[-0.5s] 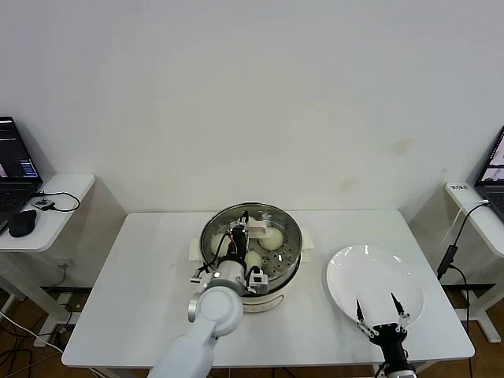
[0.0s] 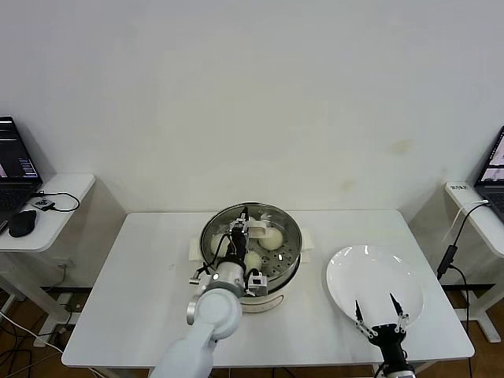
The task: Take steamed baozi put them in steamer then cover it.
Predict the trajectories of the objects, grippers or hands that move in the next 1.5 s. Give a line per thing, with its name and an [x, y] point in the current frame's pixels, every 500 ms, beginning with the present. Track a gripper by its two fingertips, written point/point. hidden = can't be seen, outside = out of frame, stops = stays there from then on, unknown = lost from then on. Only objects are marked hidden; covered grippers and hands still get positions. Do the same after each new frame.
robot's left gripper: [248, 208]/[249, 215] [244, 207]/[248, 229] [211, 226]/[232, 249] [137, 268]/[174, 276]
robot's right gripper: [392, 295]/[359, 300] [389, 297]/[356, 303] [386, 298]/[354, 304] [377, 303]/[344, 311]

